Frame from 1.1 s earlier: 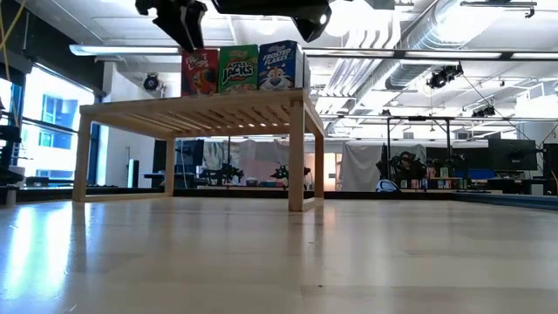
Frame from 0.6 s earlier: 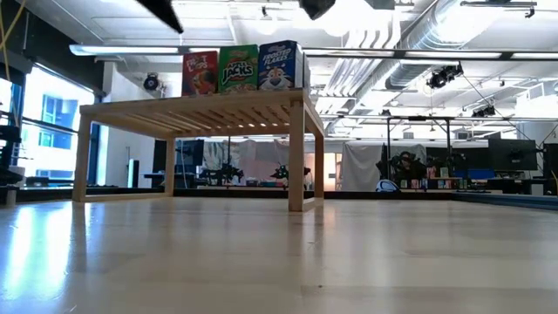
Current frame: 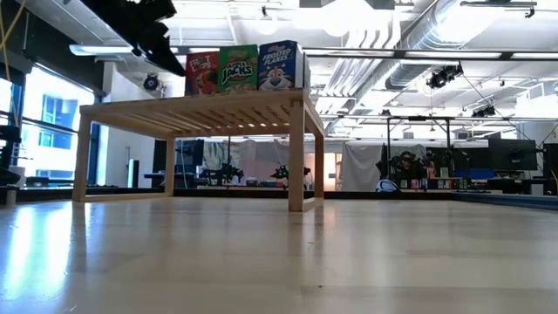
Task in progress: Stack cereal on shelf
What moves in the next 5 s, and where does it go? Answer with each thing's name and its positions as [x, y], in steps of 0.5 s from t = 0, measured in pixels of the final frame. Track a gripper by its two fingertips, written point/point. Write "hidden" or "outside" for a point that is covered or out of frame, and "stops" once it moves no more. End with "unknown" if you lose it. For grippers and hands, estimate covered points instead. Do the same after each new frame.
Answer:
robot's left gripper: [182, 73]/[183, 73] [174, 55]/[174, 53] [167, 27]/[167, 25] [178, 37]/[178, 37] [174, 50]/[174, 50] [161, 49]/[161, 49] [151, 75]/[151, 75] stops
robot's right gripper: outside/[268, 0] [287, 55]/[287, 55] [354, 56]/[354, 57] [400, 69]/[400, 69] [417, 96]/[417, 96] [420, 99]/[420, 99] [419, 101]/[419, 101] stops

